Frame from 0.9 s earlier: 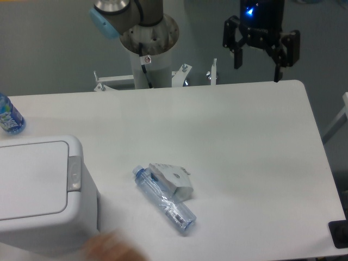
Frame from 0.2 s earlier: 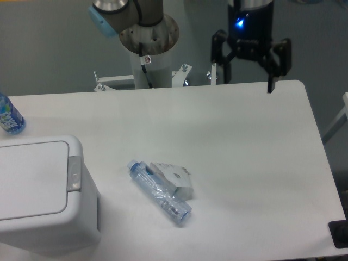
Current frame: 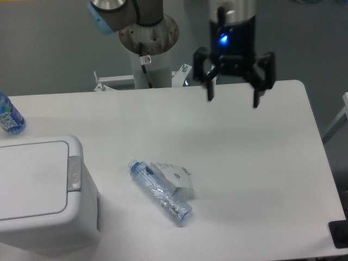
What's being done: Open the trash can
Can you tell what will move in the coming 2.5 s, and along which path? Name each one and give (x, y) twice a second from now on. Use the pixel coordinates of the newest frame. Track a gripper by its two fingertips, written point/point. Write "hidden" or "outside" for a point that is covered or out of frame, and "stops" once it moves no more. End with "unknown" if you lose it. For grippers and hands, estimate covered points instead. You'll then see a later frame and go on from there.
gripper: (256, 103)/(214, 97) (196, 149)/(151, 149) (142, 171)/(96, 173) (126, 179)/(81, 180) stops

